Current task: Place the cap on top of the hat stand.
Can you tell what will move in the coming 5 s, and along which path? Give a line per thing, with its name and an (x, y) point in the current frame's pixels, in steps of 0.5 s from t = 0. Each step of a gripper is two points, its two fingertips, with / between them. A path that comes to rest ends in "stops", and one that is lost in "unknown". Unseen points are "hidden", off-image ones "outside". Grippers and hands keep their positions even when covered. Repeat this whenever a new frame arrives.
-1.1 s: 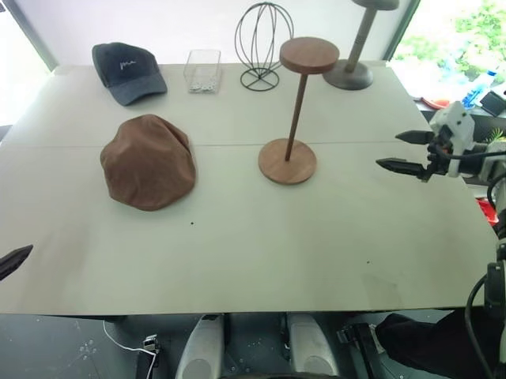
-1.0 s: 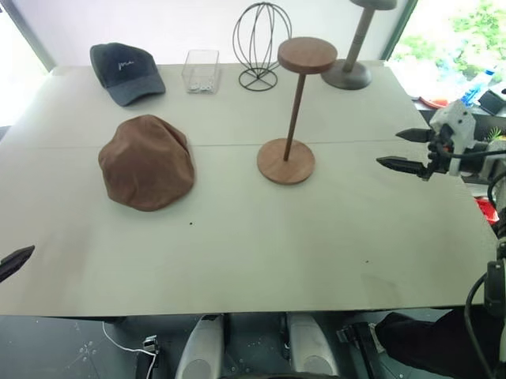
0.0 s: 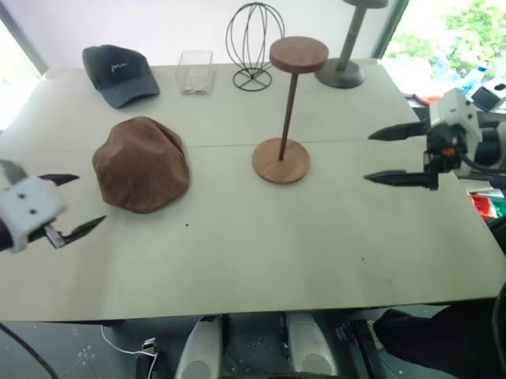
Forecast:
brown flat cap: (147, 163) (147, 163) (149, 162) (158, 158) (159, 143) (174, 77) (252, 9) (315, 29) (311, 53) (305, 77) (302, 86)
left gripper: (80, 177)/(107, 216) (125, 181)/(137, 219) (150, 180)/(159, 214) (161, 170)/(165, 198) (155, 163)/(156, 169) (161, 81)/(163, 86) (222, 3)/(223, 9) (276, 25)/(276, 32) (277, 51)/(276, 66) (273, 67)/(272, 96) (245, 64)/(245, 114)
right gripper: (368, 138)/(363, 177) (342, 147)/(344, 197) (339, 146)/(339, 197) (336, 139)/(335, 191) (340, 130)/(336, 181) (382, 98)/(368, 146) (421, 64)/(399, 110) (421, 57)/(399, 103) (416, 59)/(393, 106) (411, 63)/(390, 111) (391, 72)/(370, 121)

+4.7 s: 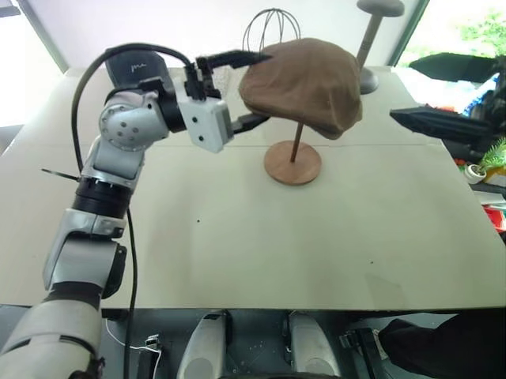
left gripper: (274, 56)/(275, 112) (225, 68)/(225, 115) (177, 81)/(175, 118) (139, 83)/(136, 113) (145, 73)/(145, 103) (145, 67)/(144, 97) (137, 57)/(139, 86) (128, 45)/(133, 72) (128, 37)/(134, 62) (136, 41)/(142, 67) (138, 50)/(145, 77)
right gripper: (408, 65)/(389, 113) (379, 77)/(357, 127) (351, 89)/(324, 141) (327, 101)/(297, 153) (300, 106)/(277, 147) (297, 106)/(290, 123) (303, 101)/(300, 113) (308, 96)/(306, 108) (324, 81)/(305, 122) (385, 86)/(360, 135) (435, 90)/(417, 125)

